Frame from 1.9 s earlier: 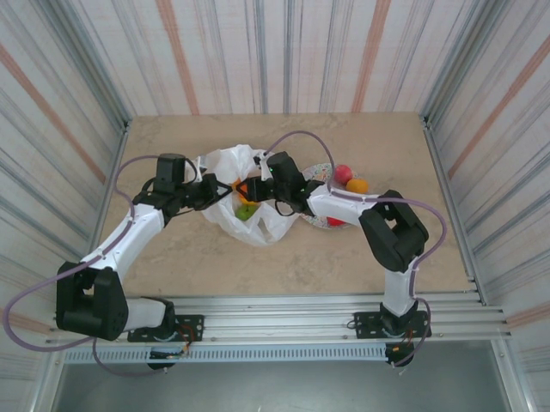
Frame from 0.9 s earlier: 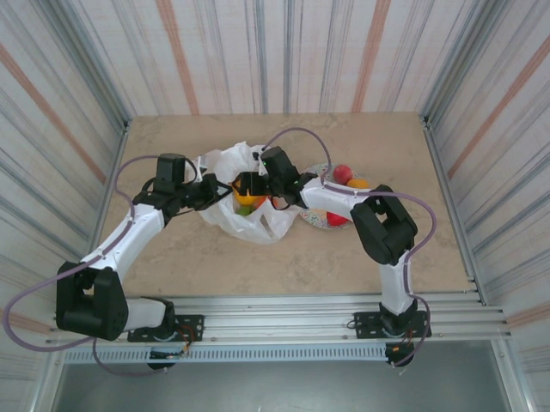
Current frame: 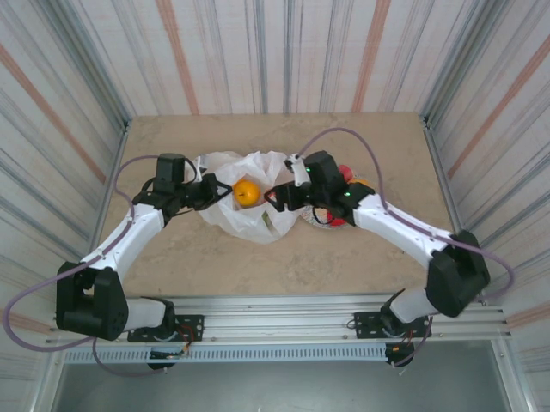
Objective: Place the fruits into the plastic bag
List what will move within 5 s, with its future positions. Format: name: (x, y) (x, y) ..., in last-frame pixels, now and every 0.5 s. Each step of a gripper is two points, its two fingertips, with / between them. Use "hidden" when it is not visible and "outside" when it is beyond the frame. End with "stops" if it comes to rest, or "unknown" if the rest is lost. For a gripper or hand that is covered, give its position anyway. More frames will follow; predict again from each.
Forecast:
white plastic bag: (249, 196) (250, 196) (250, 191) (248, 184) (249, 184) (256, 190) stops
red-orange tangerine: (274, 197) (274, 197) (271, 195) (265, 197) (263, 205) (266, 208) stops
red strawberry-like fruit: (336, 216) (336, 216) (336, 216) (336, 216) (336, 216) (336, 216) (336, 216) (336, 216) (334, 216) (330, 216) (321, 202)
robot's left gripper: (231, 190)/(231, 190) (230, 189)/(230, 189) (230, 189)/(230, 189) (218, 181)/(218, 181) (212, 178)/(212, 178) (223, 186)/(223, 186) stops
robot's right gripper: (266, 197)/(288, 190) (299, 194)/(316, 195) (294, 197)/(296, 197) (278, 173)/(278, 173) (280, 181)/(280, 181) (302, 189)/(322, 189) (325, 214)/(348, 211) (323, 214)/(346, 209) (322, 215)/(344, 210) (320, 218)/(338, 214) (315, 207)/(332, 204)

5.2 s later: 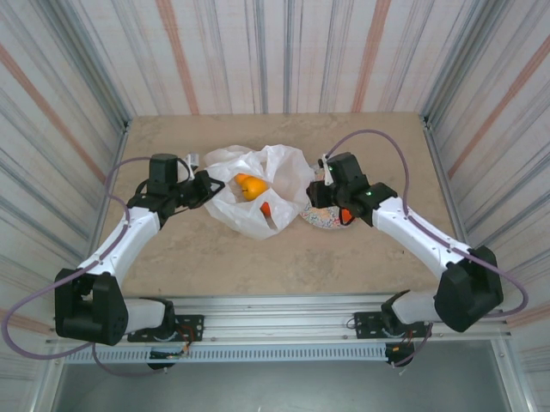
red strawberry-like fruit: (317, 195) (275, 194) (246, 196) (241, 199) hidden hidden hidden hidden hidden hidden hidden
red-orange tangerine: (347, 214) (347, 214) (347, 214) hidden (347, 214) (347, 214) (347, 214) (347, 214) (347, 214) (329, 199) (309, 187)
robot's right gripper: (309, 192)/(325, 189) (270, 186)/(284, 183) (233, 200)/(245, 197) (229, 204)/(244, 200) (237, 200)/(254, 196) (266, 181)/(284, 178) (327, 198)/(352, 198) (341, 212)/(365, 215) (338, 210)/(356, 214) (338, 205)/(351, 207) (301, 182)/(314, 182)

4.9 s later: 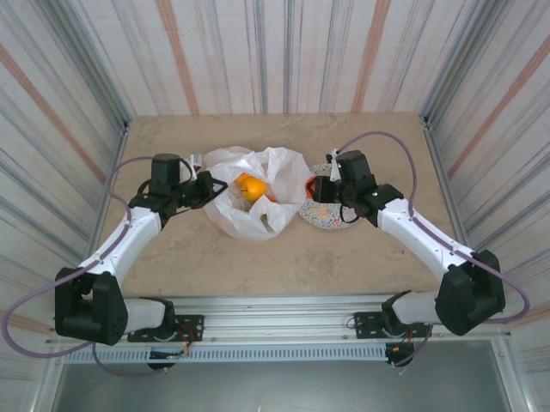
red-orange tangerine: (315, 187) (285, 187) (255, 186) (241, 197) (239, 204) stops
robot's right gripper: (309, 187)/(322, 187) (274, 184)/(287, 183) (242, 183)/(255, 182) (226, 192)/(242, 192) (228, 190)/(246, 190) (249, 188)/(269, 187) (284, 185)/(304, 182) (350, 184)/(376, 187) (349, 189)/(375, 190) (347, 190)/(367, 189) (349, 190)/(366, 190)

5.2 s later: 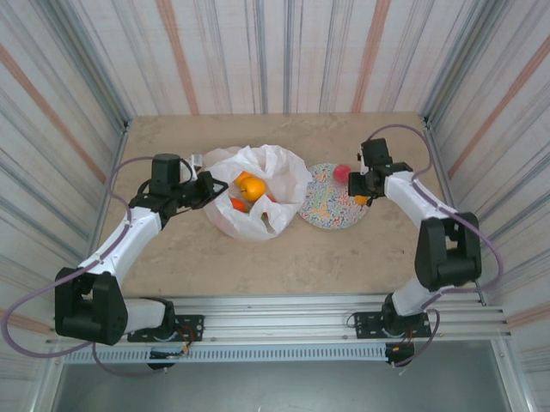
yellow-orange mango: (361, 194) (321, 177) (281, 183) (272, 185) (263, 187) (252, 186) (241, 185) (238, 186) stops
robot's right gripper: (350, 188)/(369, 188) (313, 182)/(330, 179) (275, 188)/(290, 183) (281, 181)/(296, 177) (249, 192)/(263, 188) (234, 185)/(249, 183) (230, 191)/(249, 189) (236, 194)/(256, 190) (247, 192)/(265, 186) (281, 182)/(302, 177) (337, 177)/(365, 178)

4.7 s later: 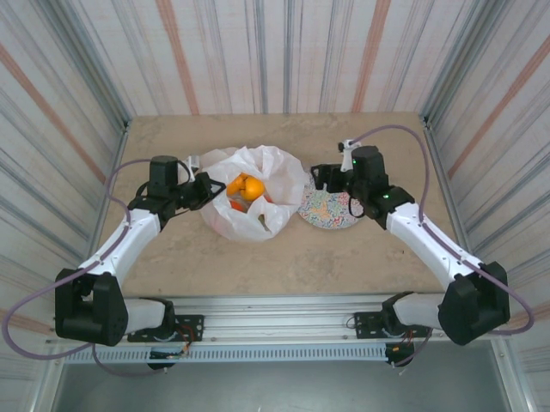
pink-red apple: hidden hidden hidden hidden hidden hidden (271, 182) (246, 184) (238, 189) stops
robot's right gripper: (312, 170)/(339, 169) (336, 178)/(364, 177) (334, 180)/(358, 176) (334, 180)/(352, 176) (333, 179)/(348, 176) (306, 180)/(321, 178) (270, 193)/(282, 190) (238, 189)/(250, 188) (226, 193)/(239, 190) (222, 199)/(240, 196) (225, 195)/(246, 191)

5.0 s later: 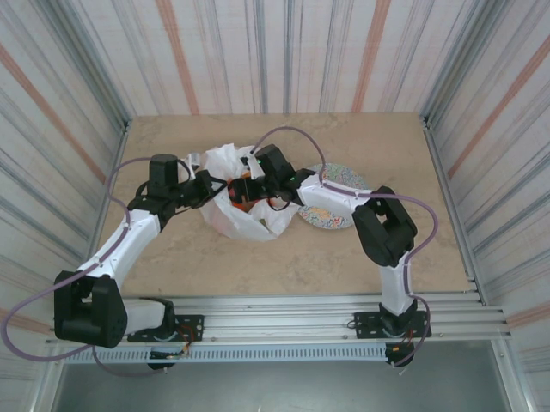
white plastic bag: (247, 193) (247, 191) (249, 191) (249, 191) (248, 190) (249, 188) (250, 187) (250, 186) (245, 182) stops
red-orange tangerine: (266, 203) (262, 209) (262, 209) (262, 209) (261, 209) (261, 210) (261, 211) (261, 211) (254, 202) hidden hidden
robot's left gripper: (226, 184)/(226, 184) (220, 182)/(220, 182) (221, 184)/(221, 184) (220, 184)/(220, 184) (220, 184)/(221, 184) (195, 188)/(206, 181) (241, 189)/(258, 196) (252, 201)/(264, 207) (254, 193)/(254, 193) (218, 154)/(218, 154) (213, 153)/(213, 153)
robot's right gripper: (226, 195)/(246, 191) (245, 190)/(266, 184) (268, 187)/(290, 178) (258, 186)/(275, 179) (255, 173)/(257, 172) (254, 169)/(254, 169) (256, 164)/(256, 164) (258, 164)/(258, 164) (259, 160)/(259, 160) (251, 111)/(251, 111) (248, 109)/(248, 109)

